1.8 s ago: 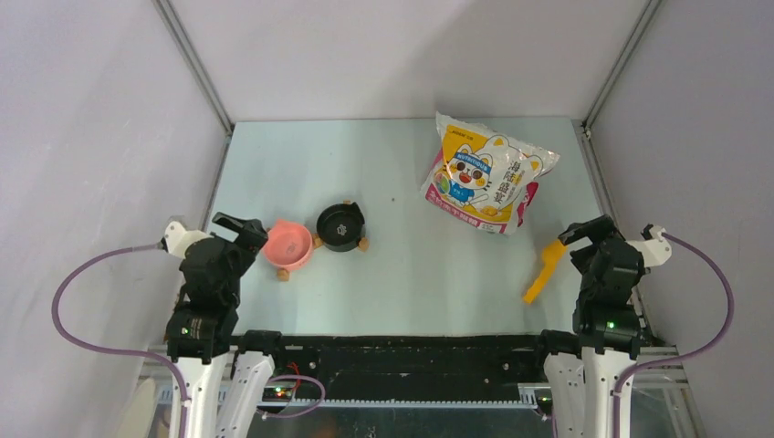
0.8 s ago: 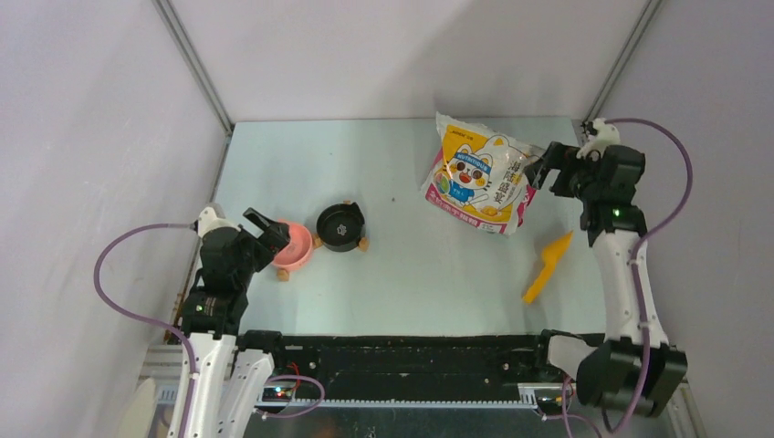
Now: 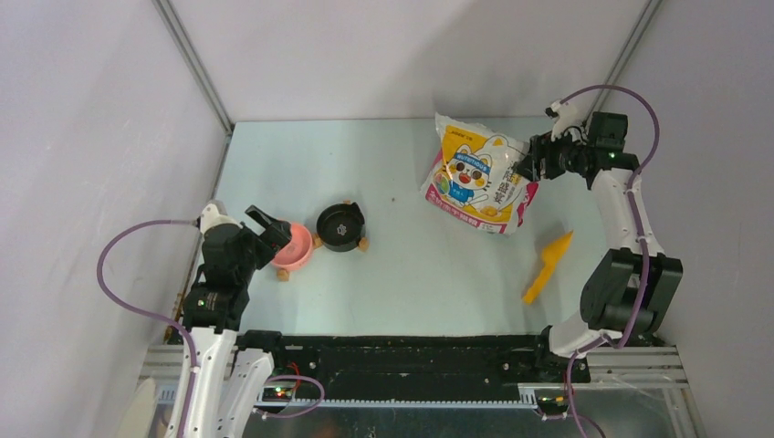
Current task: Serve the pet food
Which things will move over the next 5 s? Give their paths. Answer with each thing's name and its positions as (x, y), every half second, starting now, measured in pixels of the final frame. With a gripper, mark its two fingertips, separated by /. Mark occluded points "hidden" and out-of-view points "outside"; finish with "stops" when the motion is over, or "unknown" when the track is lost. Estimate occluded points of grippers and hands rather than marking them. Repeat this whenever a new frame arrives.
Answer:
yellow and white pet food bag: (486, 175) (458, 194) (436, 215) (432, 230) (436, 231) stops
robot's left gripper: (261, 246)/(286, 224) (261, 247)/(286, 225) (262, 249)/(287, 227) (282, 242)/(305, 222) (345, 209)/(369, 200) (392, 217)/(418, 216) (395, 223)/(421, 223) (398, 228)/(424, 228) stops
robot's right gripper: (515, 168)/(532, 161) (498, 173)/(498, 173) (455, 231)/(455, 231) (435, 235)/(454, 235) (467, 190)/(500, 195) (455, 206)/(484, 205) (457, 216)/(481, 215) (457, 210)/(480, 208) (457, 206)/(481, 205) (451, 194)/(474, 194) (454, 195)/(473, 196)

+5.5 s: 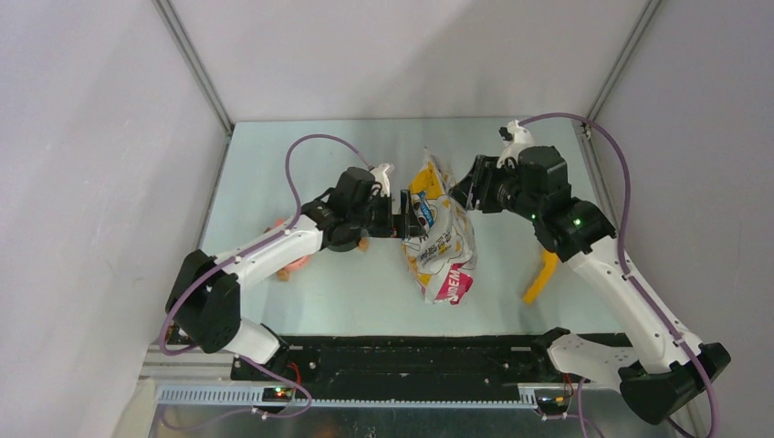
robot's left gripper: (398, 232)/(424, 233) (398, 233)/(424, 234) (398, 234)/(424, 235) (399, 235)/(425, 236) (402, 218)/(427, 220) (405, 218)/(431, 219) (406, 218)/(432, 218) (405, 218)/(431, 219) (399, 211)/(425, 212) (396, 182)/(421, 180) (409, 187)/(434, 185)
robot's right gripper: (451, 191)/(469, 190) (451, 194)/(468, 194) (448, 200)/(463, 200) (430, 217)/(440, 214) (434, 210)/(452, 205) (450, 182)/(468, 183) (446, 181)/(462, 181) (442, 195)/(457, 194) (424, 211)/(439, 208) (430, 221)/(444, 217) (429, 236)/(440, 230)

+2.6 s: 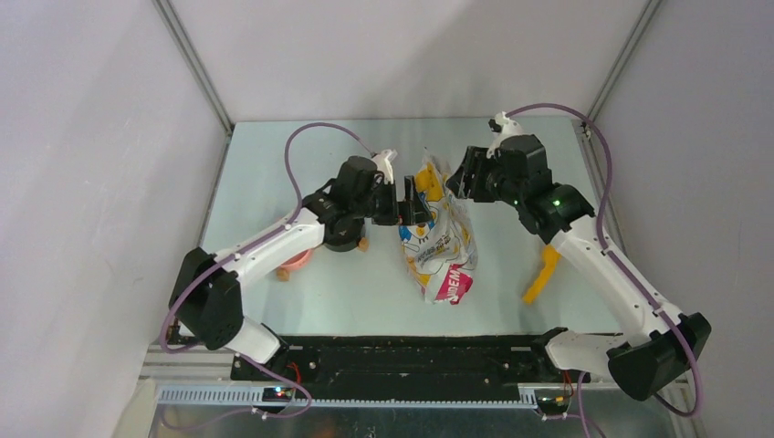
robot's left gripper: (405, 218)/(431, 218) (406, 218)/(432, 218) (405, 219)/(431, 219) (396, 209)/(422, 209) (399, 181)/(424, 179) (410, 188)/(434, 186) (417, 194)/(434, 194) (417, 196)/(434, 196) (418, 185)/(437, 186) (418, 189)/(438, 190) (426, 187)/(441, 188)
robot's right gripper: (448, 182)/(467, 183) (446, 181)/(462, 182) (440, 196)/(456, 195) (425, 211)/(440, 208) (431, 224)/(444, 220) (429, 237)/(440, 230) (434, 233)/(445, 227) (440, 230)/(451, 225) (465, 208)/(478, 207) stops

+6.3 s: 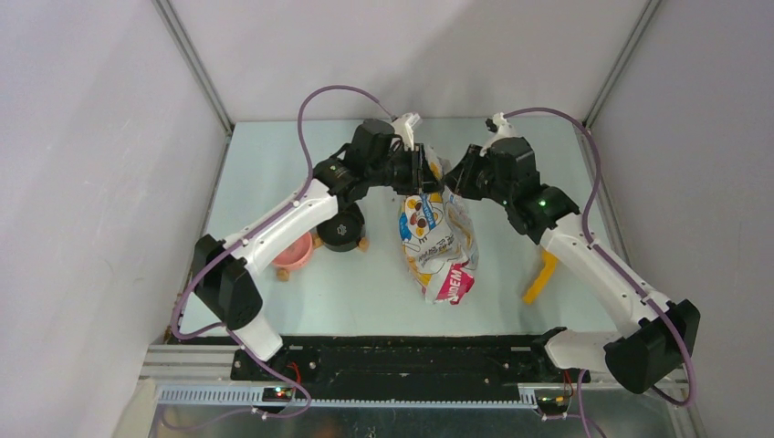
robot's left gripper: (438, 189)/(443, 189) (440, 189)/(444, 189) (443, 196)/(443, 196) (442, 195)/(442, 195) (441, 193)/(441, 193) (442, 190)/(442, 190) (456, 184)/(456, 184) (422, 190)/(422, 190) (414, 194)/(416, 194) (379, 185)/(409, 183) (393, 203)/(421, 202)
robot's right gripper: (445, 177)/(449, 178) (448, 178)/(448, 178) (438, 180)/(444, 180) (451, 186)/(451, 186) (442, 185)/(453, 184) (443, 182)/(459, 181) (461, 189)/(478, 190) (458, 186)/(476, 187) (434, 189)/(452, 187) stops

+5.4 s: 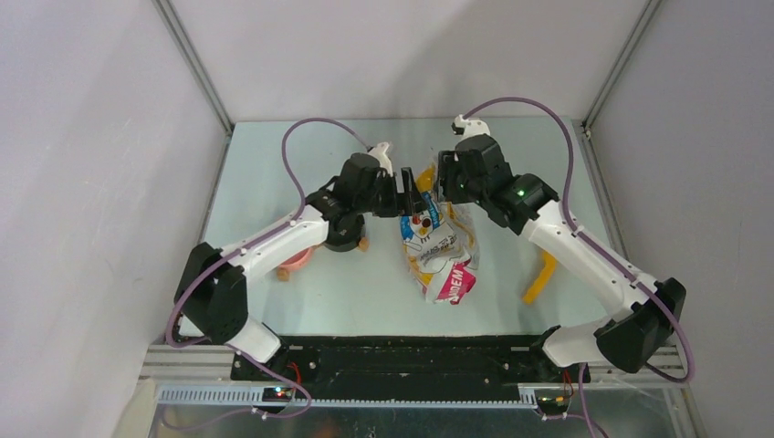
robot's left gripper: (404, 206)/(428, 205) (418, 199)/(426, 199) (419, 200)/(426, 200) (418, 201)/(426, 201) stops
robot's right gripper: (438, 186)/(454, 184) (454, 179)/(469, 178) (462, 185)/(476, 185) (449, 183)/(464, 182) (450, 181)/(466, 179) (452, 175)/(468, 174) (454, 185)/(464, 185) (456, 185)/(466, 185) (457, 182)/(467, 182) (457, 184)/(465, 184) (457, 199)/(462, 199)

